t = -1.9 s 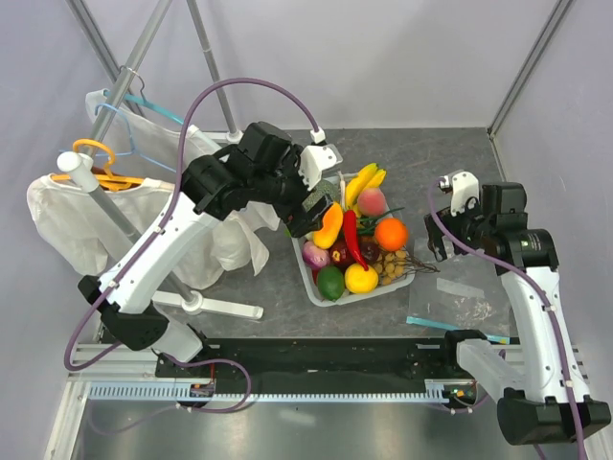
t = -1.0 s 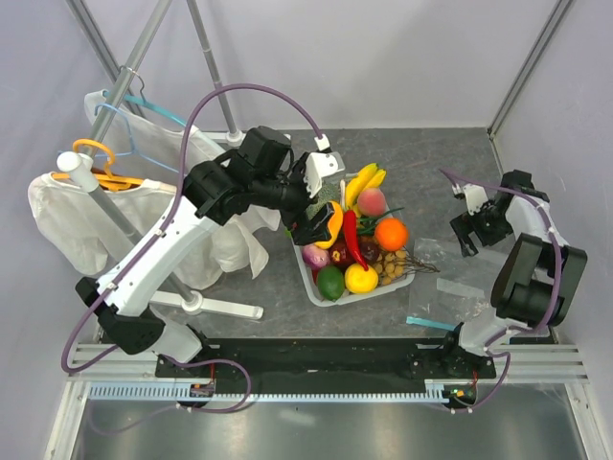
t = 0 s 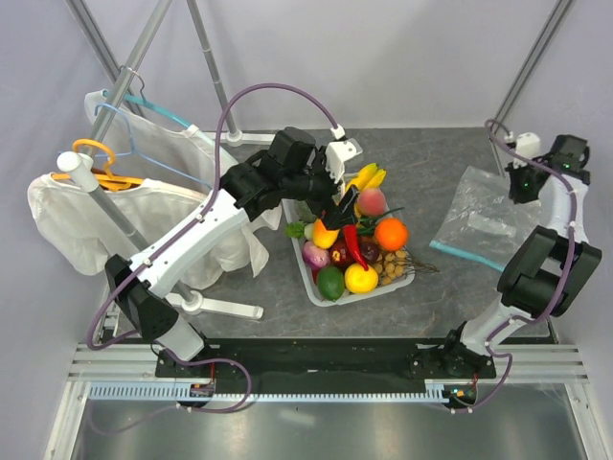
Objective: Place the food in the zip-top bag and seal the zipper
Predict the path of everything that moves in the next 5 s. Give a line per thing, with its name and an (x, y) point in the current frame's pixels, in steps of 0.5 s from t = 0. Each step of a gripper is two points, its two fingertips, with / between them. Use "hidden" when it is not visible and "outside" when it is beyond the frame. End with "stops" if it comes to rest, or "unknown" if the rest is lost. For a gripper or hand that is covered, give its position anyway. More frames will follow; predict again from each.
clear zip-top bag with blue zipper: (487, 219) (493, 147) (446, 158) (435, 155) (425, 142) (402, 153) (392, 165) (397, 170) (400, 169) (428, 163) (428, 192)
robot's left gripper: (339, 193)/(357, 220) (348, 178)/(369, 201) (364, 168)/(382, 188) (369, 162)/(384, 178) (378, 150)/(389, 159) (382, 156)/(382, 156) (385, 163)/(385, 163) (389, 164)/(389, 164) (390, 164)/(390, 164) (385, 174)/(389, 174) (356, 185)/(373, 198)
robot's right gripper: (511, 196)/(511, 196) (531, 129)/(531, 129) (470, 151)/(470, 151) (458, 151)/(458, 151) (451, 129)/(451, 129) (454, 113)/(469, 127) (421, 140)/(442, 134) (381, 173)/(401, 162) (405, 172)/(405, 172) (443, 157)/(443, 157) (446, 200)/(446, 200)

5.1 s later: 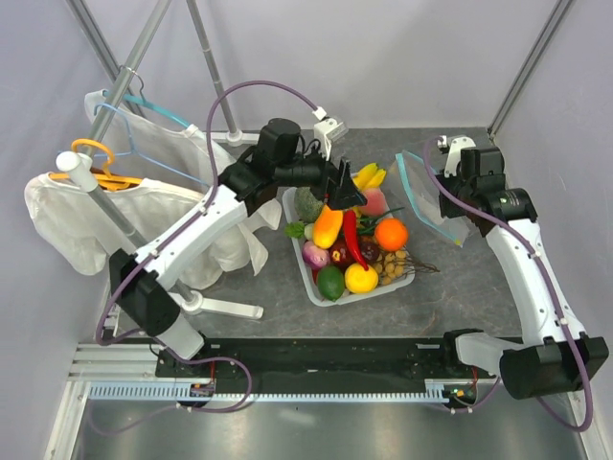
clear zip-top bag with blue zipper: (427, 196) (427, 196) (437, 196) (441, 203) (436, 205) (433, 207) (427, 205) (421, 208) (420, 216) (425, 219) (427, 220)
orange: (391, 234) (391, 234) (391, 234) (391, 234) (392, 235) (393, 235) (400, 213) (411, 194) (415, 190) (410, 204) (414, 217)
robot's left gripper: (350, 185)/(367, 201) (335, 169)/(356, 193) (373, 196)/(382, 226) (401, 215)/(405, 249) (396, 219)/(400, 252) (392, 222)/(395, 253) (391, 209)/(397, 239) (408, 175)/(418, 206) (412, 177)/(424, 204) (396, 190)/(409, 216) (393, 181)/(404, 214)
robot's right gripper: (443, 204)/(443, 204) (442, 204)/(442, 204) (452, 203)/(452, 203) (448, 207)/(448, 207) (444, 210)/(444, 210) (441, 213)/(441, 213) (438, 209)/(438, 209) (420, 211)/(420, 211) (419, 213)/(419, 213) (423, 212)/(423, 212) (425, 213)/(425, 213)

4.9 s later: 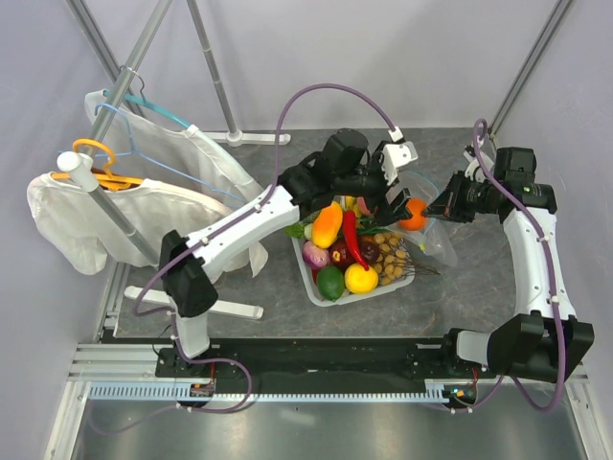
orange: (413, 215) (418, 223) (420, 227) (422, 227) (425, 230) (416, 236) (416, 236) (418, 238) (421, 242) stops
yellow-orange mango: (328, 225) (328, 225) (328, 225) (325, 224) (340, 204) (411, 175) (423, 181) (421, 202) (420, 217) stops
robot's left gripper: (399, 183)/(411, 215) (343, 190)/(360, 217) (321, 207)/(339, 227) (322, 211)/(338, 230) (338, 192)/(353, 207) (412, 160)/(426, 173) (419, 177)/(434, 185) (407, 186)/(431, 196) (375, 163)/(398, 187) (336, 176)/(354, 203) (334, 167)/(350, 196)

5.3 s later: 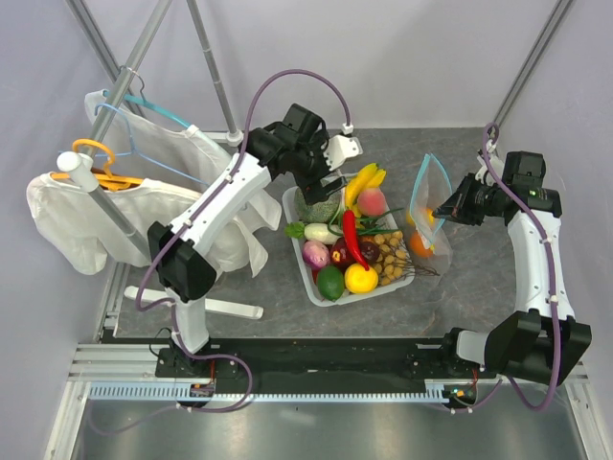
green avocado: (330, 283) (330, 283) (330, 283) (330, 283) (330, 283) (331, 283) (331, 282) (347, 263) (415, 212) (443, 202) (432, 205)
robot's left gripper: (316, 169)/(327, 199) (314, 180)/(322, 209) (319, 192)/(323, 222) (326, 267)/(307, 297) (343, 281)/(319, 301) (345, 279)/(322, 296) (342, 280)/(323, 294) (344, 268)/(327, 286) (429, 191)/(425, 220) (444, 182)/(449, 204) (428, 187)/(438, 207)

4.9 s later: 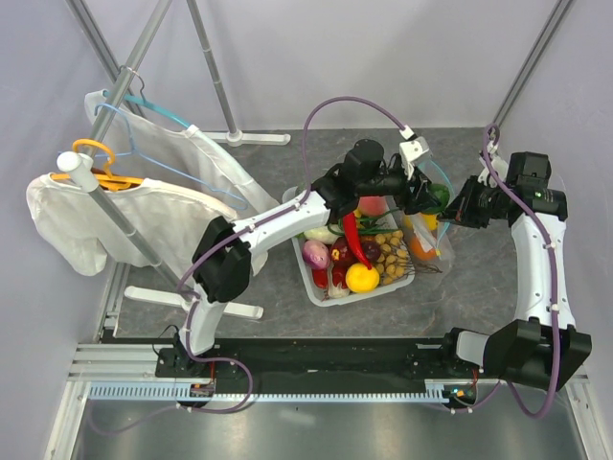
orange: (423, 246) (423, 248) (423, 249) (423, 249) (423, 249) (423, 249) (423, 249) (424, 250) (429, 253) (433, 258) (434, 260)
yellow-orange mango: (421, 220) (421, 224) (421, 225) (421, 225) (421, 225) (421, 225) (421, 225) (422, 227) (422, 230) (426, 235) hidden
green avocado: (434, 198) (423, 228) (423, 228) (423, 228) (423, 228) (423, 228) (423, 228) (424, 229) hidden hidden hidden
purple onion: (316, 254) (316, 254) (316, 254) (316, 254) (342, 232) (374, 205) (415, 192) (422, 210) (424, 217) stops
robot's left gripper: (432, 185)/(441, 203) (412, 182)/(426, 207) (338, 215)/(341, 254) (313, 231)/(321, 263) (312, 241)/(320, 269) (315, 234)/(321, 262) (413, 179)/(420, 209) (420, 191)/(429, 221) (417, 209)/(411, 244) (431, 232)/(419, 254) (431, 247)/(429, 250)

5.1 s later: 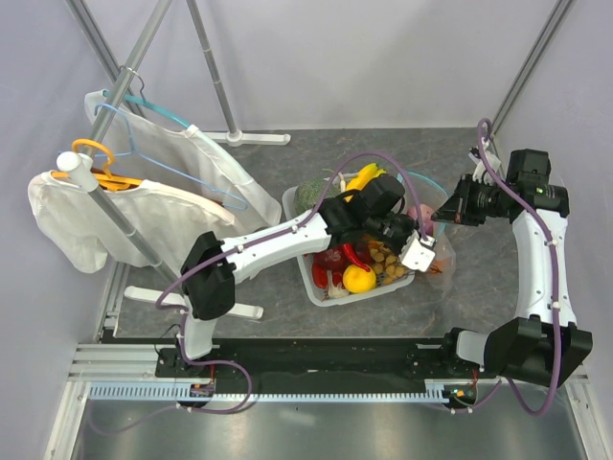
yellow-orange mango: hidden hidden (432, 236) (433, 237) (433, 237) (433, 239) (435, 239) (434, 241) (435, 248) stops
robot's left gripper: (431, 245)/(430, 247) (434, 233)/(434, 233) (426, 201)/(426, 201) (430, 208)/(430, 208) (431, 209)/(431, 209) (428, 215)/(428, 215) (431, 217)/(431, 217) (421, 195)/(415, 214) (440, 220)/(432, 236) (442, 220)/(436, 233) (441, 229)/(441, 229)
robot's right gripper: (433, 216)/(433, 216) (431, 197)/(454, 199) (438, 209)/(458, 200) (439, 224)/(454, 212) (438, 221)/(448, 212) (440, 218)/(445, 213) (441, 215)/(441, 215) (440, 222)/(440, 222) (440, 229)/(440, 229) stops

